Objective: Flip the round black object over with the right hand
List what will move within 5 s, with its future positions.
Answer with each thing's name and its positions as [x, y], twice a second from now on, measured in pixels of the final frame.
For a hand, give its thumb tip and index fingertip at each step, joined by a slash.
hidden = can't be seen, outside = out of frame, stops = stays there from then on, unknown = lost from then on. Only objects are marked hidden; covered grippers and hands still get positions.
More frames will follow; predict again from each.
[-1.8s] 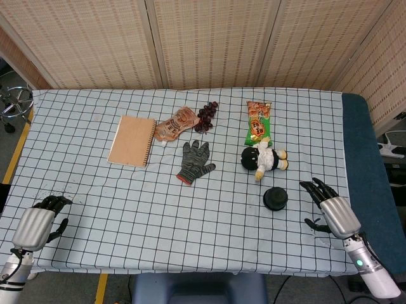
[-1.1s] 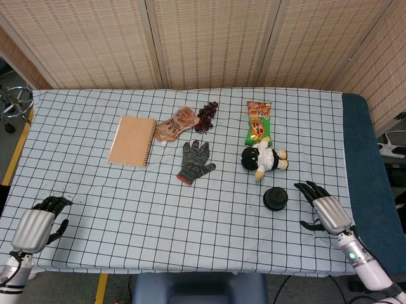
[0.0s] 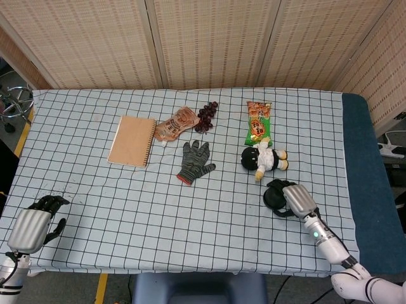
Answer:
black dice cup cover: [275, 198] [273, 195] [269, 195] [279, 193] [285, 189] [287, 188] [291, 188] [290, 191] [282, 192] [285, 188] [286, 191]
round black dice tray: [275, 199] [273, 195] [269, 196] [278, 193] [284, 190] [286, 189] [290, 189] [290, 191] [281, 192] [284, 189] [285, 192]
right robot hand: [273, 210]/[267, 185] [273, 208]/[267, 181] [270, 210]/[265, 182] [279, 207]/[275, 179] [284, 204]/[280, 175] [285, 203]/[282, 175] [290, 202]/[286, 175] [291, 204]/[285, 177] [284, 205]/[276, 178] [287, 202]/[280, 175] [287, 204]/[281, 177]

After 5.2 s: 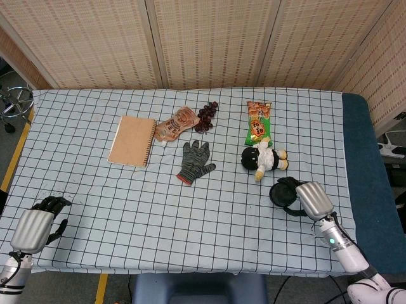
black dice cup cover: [283, 194] [285, 205] [283, 203] [283, 203] [285, 206] [285, 202] [284, 204] stops
round black dice tray: [282, 195] [284, 206] stops
right robot hand: [284, 208]/[278, 181] [287, 219]/[279, 192] [291, 214]/[281, 181] [287, 215]/[278, 184] [286, 217]/[279, 193] [289, 214]/[285, 189] [298, 206]/[296, 193] [294, 213]/[288, 192] [294, 213]/[292, 198] [294, 212]/[290, 195] [291, 216]/[285, 195]

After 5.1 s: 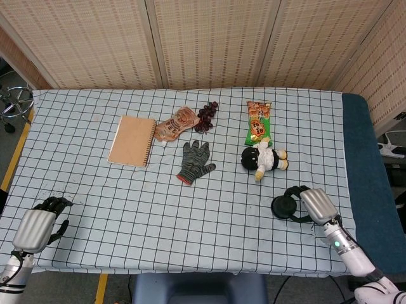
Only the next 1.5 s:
black dice cup cover: [284, 206] [293, 200] [310, 199] [311, 205]
right robot hand: [291, 216]/[285, 194] [299, 211]/[295, 189] [316, 210]/[313, 188] [317, 214]/[313, 192]

